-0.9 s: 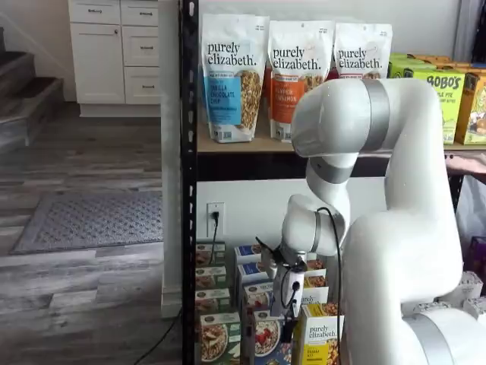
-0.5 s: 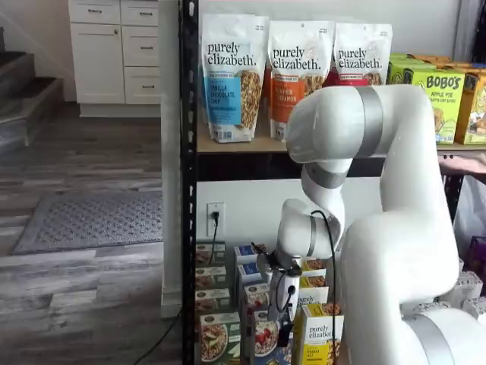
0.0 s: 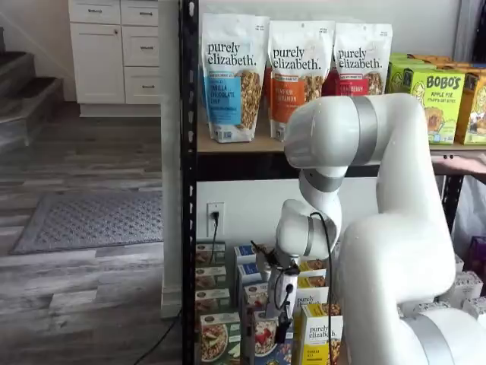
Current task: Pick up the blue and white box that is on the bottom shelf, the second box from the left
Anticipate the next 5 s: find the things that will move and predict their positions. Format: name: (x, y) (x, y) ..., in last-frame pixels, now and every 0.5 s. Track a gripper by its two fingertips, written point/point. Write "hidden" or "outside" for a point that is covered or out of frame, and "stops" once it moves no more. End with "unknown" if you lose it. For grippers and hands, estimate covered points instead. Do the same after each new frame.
white gripper with black fingers: (279, 343)/(273, 325) (276, 334)/(270, 318) (274, 328)/(270, 313) (275, 328)/(270, 314) (276, 332)/(271, 317) (275, 334)/(271, 320) (275, 337)/(271, 323) (274, 339)/(271, 325) (274, 340)/(272, 330) stops

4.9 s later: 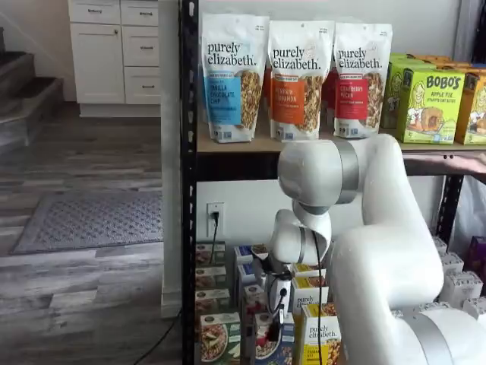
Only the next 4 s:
blue and white oatmeal box: (273, 352) (273, 354) (275, 357) (279, 363) (284, 363) (290, 363) (293, 362) (296, 344) (298, 323)
white gripper with black fingers: (273, 341)/(271, 332) (272, 343)/(271, 334) (274, 347)/(273, 338) (278, 352)/(276, 343) (283, 360)/(281, 350) (289, 363)/(287, 354) (291, 351)/(289, 341) (296, 328)/(294, 319) (300, 304)/(297, 295)

